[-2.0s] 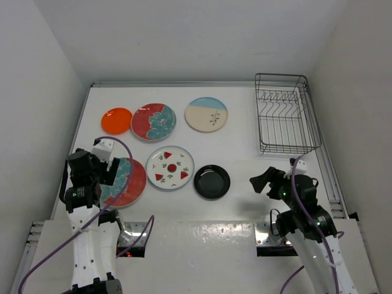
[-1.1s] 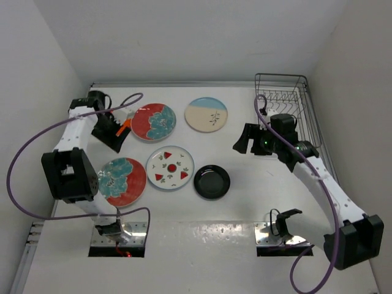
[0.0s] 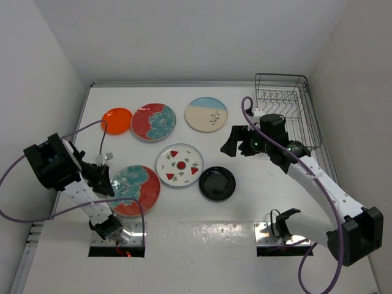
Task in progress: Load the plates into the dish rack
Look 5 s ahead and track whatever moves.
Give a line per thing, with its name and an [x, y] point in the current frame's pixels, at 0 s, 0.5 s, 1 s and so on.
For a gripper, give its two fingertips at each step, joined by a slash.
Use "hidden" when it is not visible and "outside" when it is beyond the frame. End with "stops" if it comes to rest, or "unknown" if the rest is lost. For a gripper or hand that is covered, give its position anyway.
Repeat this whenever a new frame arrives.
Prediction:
red and teal floral plate: [134, 191] [134, 182] [140, 162] [148, 158] [163, 141] [278, 54] [298, 78] [300, 85] [307, 85] [303, 93] [303, 95]
robot's left gripper: [113, 196]/[114, 195] [103, 167]/[103, 167] [125, 148]/[125, 148] [136, 142]/[136, 143] [117, 106]/[133, 119] [81, 94]/[105, 100] [92, 103]/[113, 108] stops
robot's right gripper: [221, 149]/[238, 147] [212, 154]/[226, 149] [168, 143]/[179, 136] [154, 147]/[159, 144] [172, 135]/[174, 134] [294, 51]/[297, 51] [310, 69]/[312, 69] [308, 77]/[311, 77] [317, 72]/[319, 72] [308, 91]/[311, 91] [313, 70]/[328, 71]

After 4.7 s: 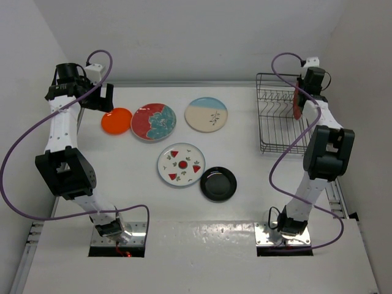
red and teal floral plate: [153, 122] [153, 122] [153, 122] [155, 122] [164, 123] [164, 122] [163, 122] [164, 125] [170, 123] [215, 103] [289, 81]
robot's left gripper: [92, 103]/[113, 107] [92, 103]/[112, 108] [113, 113]/[126, 117] [127, 133]/[140, 132] [145, 129]/[147, 128] [150, 123]/[150, 123] [149, 104]/[149, 104] [157, 109]/[157, 109] [157, 106]/[157, 106] [120, 64]/[140, 74] [113, 88]/[132, 95]
robot's right gripper: [309, 91]/[313, 90] [309, 63]/[333, 64] [229, 94]/[241, 94] [225, 126]/[239, 125] [234, 126]/[250, 125] [222, 132]/[238, 129] [189, 124]/[204, 117] [178, 117]/[188, 111] [175, 124]/[175, 124] [216, 92]/[218, 91] [304, 80]/[308, 80]

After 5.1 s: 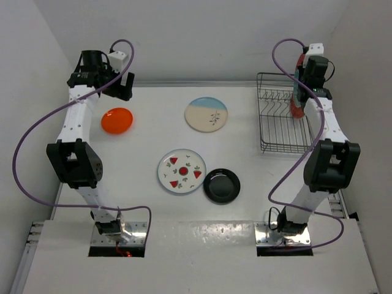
red and teal floral plate: [300, 81] [303, 85] [297, 95] [298, 96] [298, 96] [298, 96] [298, 96] [298, 96] [298, 96] hidden [298, 96]
white watermelon-pattern plate: [182, 171] [182, 171] [182, 171] [182, 171] [182, 171] [182, 171] [178, 173] [175, 155] [192, 133] [249, 77] [300, 78]
robot's left gripper: [112, 88]/[131, 95] [114, 93]/[132, 99] [116, 100]/[134, 105] [113, 96]/[132, 103] [115, 122]/[133, 131] [100, 131]/[121, 141] [96, 133]/[117, 143] [96, 134]/[117, 144] [95, 131]/[117, 142] [99, 128]/[119, 138] [103, 129]/[122, 138]
robot's right gripper: [309, 79]/[312, 79] [310, 84]/[313, 84] [302, 96]/[307, 96] [292, 70]/[314, 72] [211, 121]/[224, 120] [200, 164]/[209, 162] [199, 168]/[199, 168] [192, 143]/[193, 143] [204, 126]/[205, 126] [276, 70]/[276, 70] [324, 69]/[325, 69]

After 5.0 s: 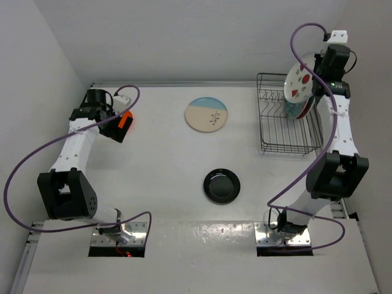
white watermelon-pattern plate: [301, 78] [297, 80] [289, 89] [285, 95] [292, 96] stops
cream and blue plate: [206, 115] [206, 115] [206, 115] [206, 115] [206, 115] [206, 115] [206, 115] [206, 114] [210, 134] [209, 138] [211, 132]
robot's left gripper: [103, 129]/[122, 138] [104, 127]/[124, 136] [105, 125]/[124, 134] [105, 125]/[124, 134] [110, 125]/[128, 134] [116, 119]/[132, 128] [117, 113]/[134, 123] [118, 112]/[135, 122] [122, 110]/[137, 120] [125, 109]/[140, 120] [125, 109]/[140, 120]
robot's right gripper: [324, 69]/[325, 69] [316, 66]/[317, 66] [308, 74]/[309, 74] [300, 81]/[301, 81] [283, 73]/[305, 68] [230, 86]/[237, 86] [222, 117]/[233, 120] [227, 119]/[227, 119] [234, 141]/[234, 141] [232, 139]/[232, 140] [232, 131]/[233, 131]

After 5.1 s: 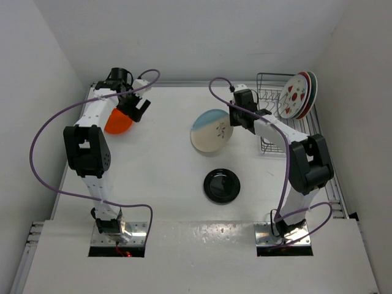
cream and blue plate: [212, 130] [217, 126] [223, 124] [222, 124] [222, 131] [222, 134] [221, 134] [215, 143] [211, 147] [209, 137] [214, 116]
robot's left gripper: [125, 109]/[140, 120] [125, 109]/[140, 120] [128, 108]/[142, 119] [182, 110]/[190, 124] [195, 101]/[204, 113] [199, 116]/[208, 126] [206, 124]/[207, 124] [204, 126]/[204, 126] [206, 125]/[206, 125] [203, 119]/[203, 119] [164, 63]/[180, 76]
robot's right gripper: [233, 120]/[233, 120] [235, 110]/[235, 110] [239, 107]/[240, 107] [238, 107]/[238, 107] [237, 106]/[238, 105] [233, 129]/[244, 128] [238, 142]/[249, 144] [229, 144]/[244, 146] [221, 145]/[233, 146] [220, 141]/[221, 142] [223, 110]/[225, 110]

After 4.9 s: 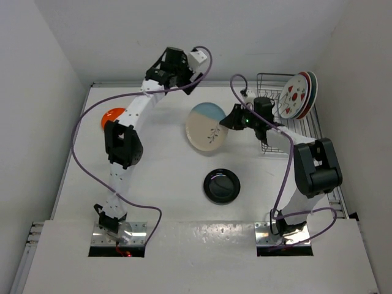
cream and blue plate: [207, 127] [246, 71] [302, 77] [297, 84] [294, 83] [288, 94] stops
small orange plate: [117, 121] [117, 121] [117, 121] [117, 121] [117, 121] [117, 121] [117, 121] [117, 121] [122, 120] [144, 122] [171, 120]
robot's left gripper: [179, 72]/[193, 86] [127, 69]/[146, 81] [124, 89]/[142, 101] [124, 92]/[142, 103] [124, 92]/[142, 104] [124, 95]/[141, 106] [120, 105]/[138, 114] [82, 120]/[101, 117] [106, 120]/[111, 119] [129, 120]/[129, 120] [172, 105]/[172, 105]
robot's right gripper: [221, 122]/[223, 121] [262, 68]/[264, 67] [311, 75]/[314, 75] [305, 80]/[308, 80] [304, 80]/[306, 81] [298, 91]/[301, 91] [284, 87]/[304, 89] [269, 75]/[294, 73] [252, 93]/[276, 88] [223, 107]/[243, 99] [186, 119]/[199, 119]

